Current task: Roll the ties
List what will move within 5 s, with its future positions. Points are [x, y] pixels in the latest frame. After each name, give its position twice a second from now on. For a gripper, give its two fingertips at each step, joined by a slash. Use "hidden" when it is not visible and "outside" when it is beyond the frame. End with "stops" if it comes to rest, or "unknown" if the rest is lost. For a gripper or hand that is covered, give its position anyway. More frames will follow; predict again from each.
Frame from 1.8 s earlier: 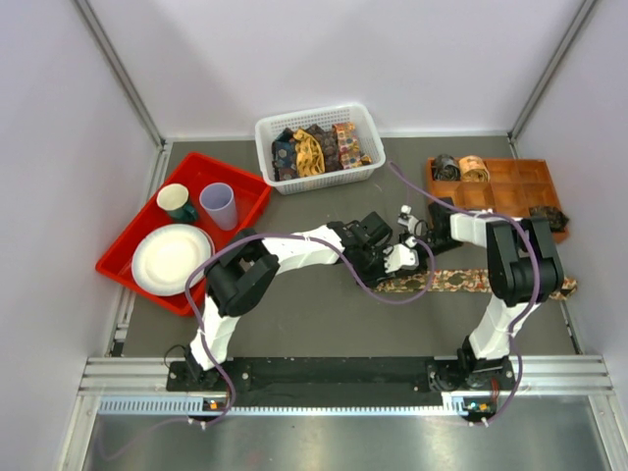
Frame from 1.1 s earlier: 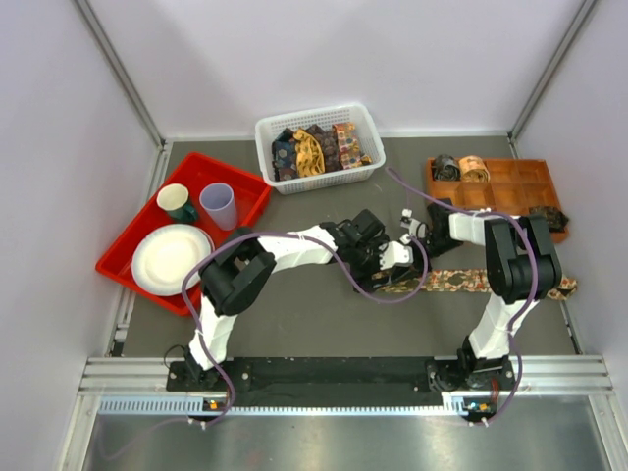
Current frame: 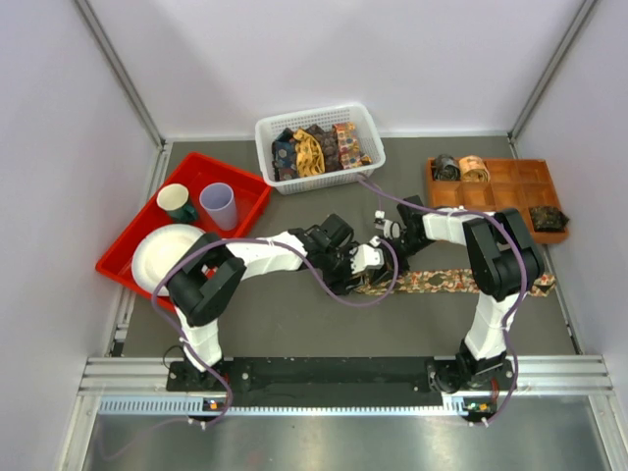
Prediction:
robot's left gripper: [346, 274]/[348, 295] [356, 276]/[358, 292] [356, 277]/[358, 295] [367, 274]/[369, 289] [371, 278]/[373, 297] [357, 277]/[359, 294] [369, 274]/[370, 287] [373, 279]/[374, 289] stops
robot's right gripper: [372, 284]/[372, 284] [372, 284]/[372, 284] [375, 286]/[375, 286] [375, 286]/[375, 286] [375, 286]/[375, 286] [375, 286]/[375, 286] [374, 286]/[374, 286] [374, 286]/[374, 286] [376, 285]/[377, 286] [379, 276]/[384, 279] [375, 280]/[376, 281]

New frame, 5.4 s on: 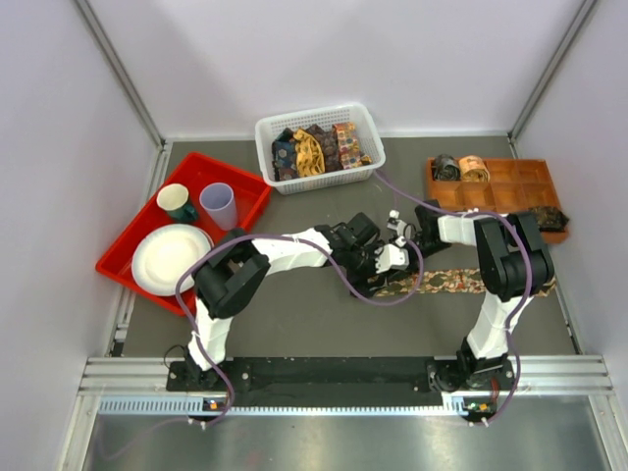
robot's left gripper: [369, 273]/[371, 297] [350, 244]/[358, 275] [353, 268]/[357, 299] [370, 271]/[374, 296] [376, 281]/[376, 289] [369, 275]/[369, 282] [365, 275]/[365, 282] [364, 275]/[365, 282] [362, 271]/[364, 289] [368, 269]/[372, 289] [372, 272]/[374, 282]
robot's right gripper: [379, 283]/[379, 283] [380, 284]/[380, 284] [381, 285]/[381, 285] [382, 285]/[382, 285] [382, 284]/[382, 284] [387, 274]/[395, 276] [377, 273]/[382, 277] [367, 273]/[371, 276] [370, 276]/[370, 276] [375, 276]/[375, 276] [378, 274]/[379, 275]

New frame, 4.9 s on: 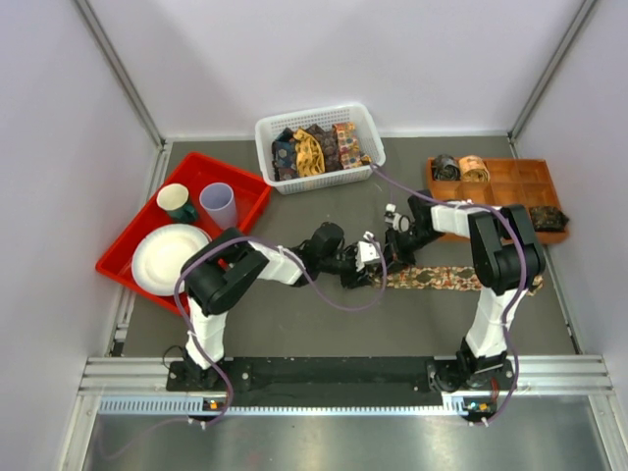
robot's left gripper: [373, 272]/[374, 282] [366, 272]/[367, 282] [365, 273]/[367, 283] [363, 267]/[367, 290] [374, 269]/[376, 287] [377, 267]/[379, 287] [376, 272]/[377, 283] [371, 274]/[371, 285] [372, 275]/[372, 286] [372, 274]/[372, 287] [369, 272]/[371, 295]
robot's right gripper: [377, 275]/[377, 275] [374, 268]/[383, 273] [365, 272]/[366, 272] [370, 275]/[370, 275] [381, 277]/[381, 277] [382, 277]/[382, 277] [381, 275]/[382, 276] [383, 275]/[389, 279] [370, 271]/[376, 276] [370, 279]/[370, 279] [374, 280]/[374, 280]

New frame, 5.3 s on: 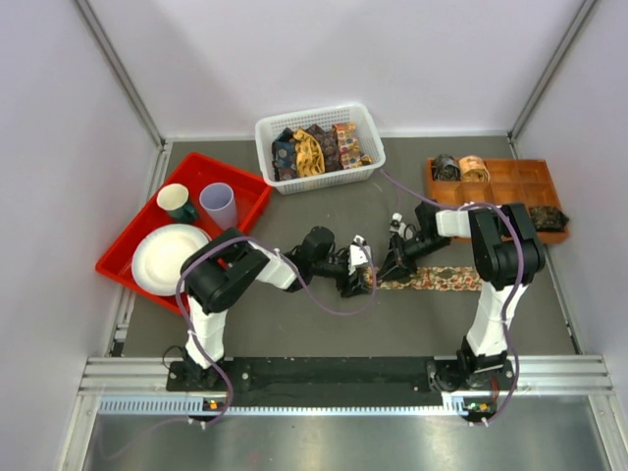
robot's left gripper: [370, 270]/[372, 291] [376, 272]/[377, 285] [374, 275]/[374, 287] [374, 275]/[374, 288] [373, 270]/[376, 292] [381, 273]/[382, 284] [378, 272]/[379, 284] [380, 273]/[380, 285] [380, 270]/[381, 293] [385, 268]/[386, 291] [386, 273]/[386, 286]
robot's right gripper: [378, 281]/[378, 281] [380, 280]/[380, 281] [385, 268]/[393, 272] [380, 274]/[380, 274] [384, 275]/[384, 275] [385, 276]/[385, 276] [388, 269]/[398, 273] [386, 276]/[390, 278] [391, 279]/[391, 279] stops

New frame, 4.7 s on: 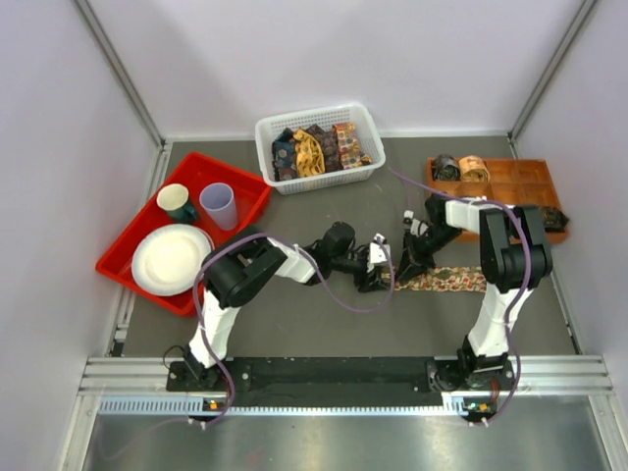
floral patterned tie: [444, 280] [432, 275] stops
robot's left gripper: [389, 270]/[389, 288] [369, 274]/[370, 287] [367, 274]/[368, 286] [367, 274]/[368, 286] [370, 269]/[372, 292] [374, 266]/[378, 291] [382, 271]/[383, 284] [380, 270]/[381, 284] [381, 271]/[381, 284] [381, 271]/[381, 284] [376, 265]/[378, 289]
robot's right gripper: [397, 282]/[397, 282] [378, 280]/[378, 280] [381, 267]/[389, 270] [373, 272]/[377, 274] [380, 276]/[380, 276] [385, 276]/[385, 276] [388, 277]/[388, 277] [392, 270]/[400, 273] [383, 270]/[388, 273] [386, 274]/[390, 275] [391, 276]/[391, 276]

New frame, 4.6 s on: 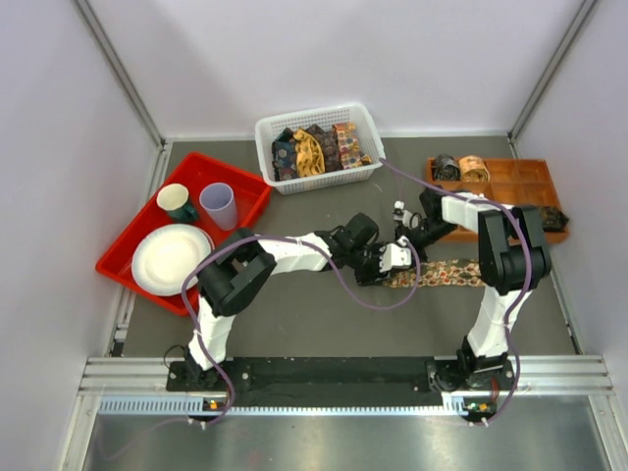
robot's left gripper: [381, 271]/[381, 284] [375, 264]/[377, 288] [386, 263]/[388, 287] [400, 267]/[401, 284] [385, 268]/[387, 280] [379, 268]/[380, 281] [379, 266]/[381, 283] [381, 264]/[385, 287] [391, 264]/[394, 283] stops
robot's right gripper: [387, 274]/[387, 275] [393, 276]/[393, 276] [403, 278]/[403, 278] [404, 278]/[404, 278] [396, 267]/[402, 268] [383, 266]/[389, 268] [387, 271]/[387, 271] [395, 272]/[395, 272] stops

